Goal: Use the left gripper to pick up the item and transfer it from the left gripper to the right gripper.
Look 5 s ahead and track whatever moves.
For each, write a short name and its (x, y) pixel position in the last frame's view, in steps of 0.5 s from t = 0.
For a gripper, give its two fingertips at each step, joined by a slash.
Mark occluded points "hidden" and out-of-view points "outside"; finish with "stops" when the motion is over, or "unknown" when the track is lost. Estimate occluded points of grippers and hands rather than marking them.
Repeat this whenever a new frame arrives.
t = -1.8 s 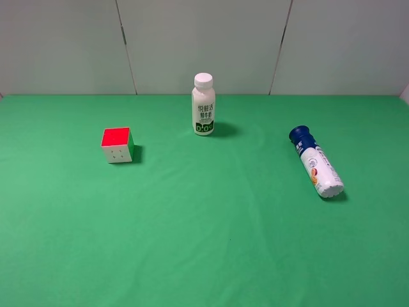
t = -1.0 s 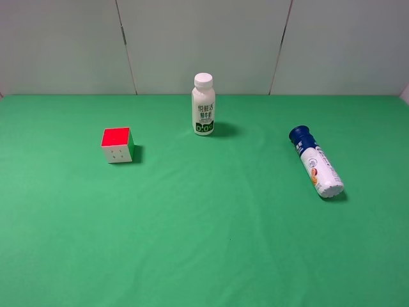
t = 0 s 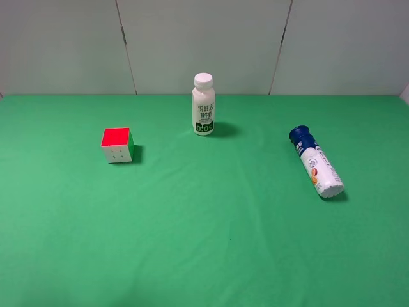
Rubik's cube: (118, 145) (118, 145) (118, 145) (118, 145) (118, 145) (118, 145) (118, 145) (118, 145) (118, 145) (119, 145) (116, 132)
left gripper: outside outside (10, 124)/(62, 117) (45, 133)/(104, 126) (80, 140)/(131, 135) (96, 147)/(144, 144) (97, 154)/(144, 151) (98, 156)/(144, 154) (101, 156)/(141, 153) (106, 155)/(135, 153) (102, 144)/(133, 142)

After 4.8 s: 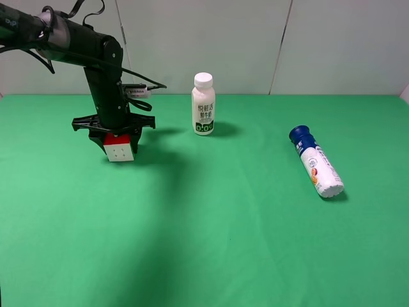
Rubik's cube: (120, 144) (110, 114) (100, 85) (134, 83) (168, 81) (191, 81) (207, 84) (225, 88) (234, 70) (244, 57) (249, 50)
left gripper: (107, 155)/(135, 153) (96, 128)/(129, 125) (85, 100)/(122, 97) (118, 99)/(157, 93) (150, 97)/(193, 90) (173, 95)/(218, 85) (188, 97)/(233, 84) (205, 103)/(251, 83) (215, 91)/(262, 61) (227, 82)/(272, 44) (231, 79)/(278, 33)
right gripper: outside outside outside outside outside outside outside outside (355, 106)/(379, 88) (294, 99)/(332, 76) (273, 77)/(312, 54)

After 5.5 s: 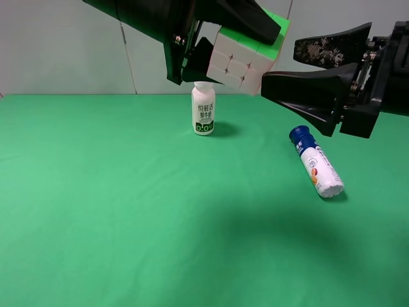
Rubik's cube: (248, 51) (258, 45) (273, 45) (284, 45) (294, 46) (301, 46) (301, 46) stops
left gripper: (231, 80)/(277, 36) (240, 76)/(287, 28) (255, 78)/(302, 27) (265, 79)/(314, 28) (275, 79)/(325, 29) (282, 80)/(332, 30) (282, 81)/(334, 26) (281, 83)/(336, 21) (281, 84)/(337, 15) (273, 77)/(317, 7) (261, 70)/(298, 2)
right gripper: (262, 85)/(295, 51) (255, 79)/(289, 45) (252, 76)/(286, 42) (251, 76)/(285, 42) (251, 76)/(285, 41) (254, 72)/(282, 44) (256, 69)/(281, 47) stops

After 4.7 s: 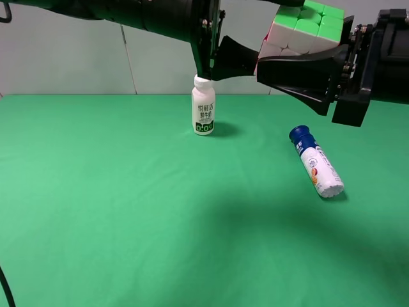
Rubik's cube: (300, 43) (300, 43) (300, 43) (300, 43) (300, 43) (300, 42) (300, 42) (300, 43) (300, 47) (304, 84) (304, 119)
left gripper: (263, 68)/(303, 0) (258, 71)/(293, 4) (206, 50)/(234, 2) (154, 29)/(175, 0) outside outside outside outside outside outside outside
right gripper: (258, 70)/(281, 47) (258, 70)/(281, 47) (258, 70)/(281, 47) (258, 70)/(281, 47) (258, 70)/(281, 47) (258, 70)/(281, 47) (258, 69)/(281, 47) (259, 69)/(282, 47) (261, 68)/(286, 50) (269, 105)/(298, 89) (276, 140)/(303, 124)

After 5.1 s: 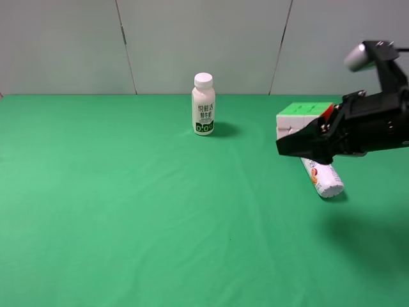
Rubik's cube: (304, 127) (293, 131) (276, 131) (266, 152) (264, 163) (256, 170) stops
right gripper: (277, 148)/(304, 132) (274, 153)/(298, 137) (262, 154)/(284, 139) (257, 174)/(277, 158) (256, 184)/(276, 167) (250, 186)/(282, 168) (249, 183)/(283, 165) (256, 158)/(294, 139) (268, 136)/(310, 116) (290, 132)/(339, 112) (339, 87)/(386, 64)

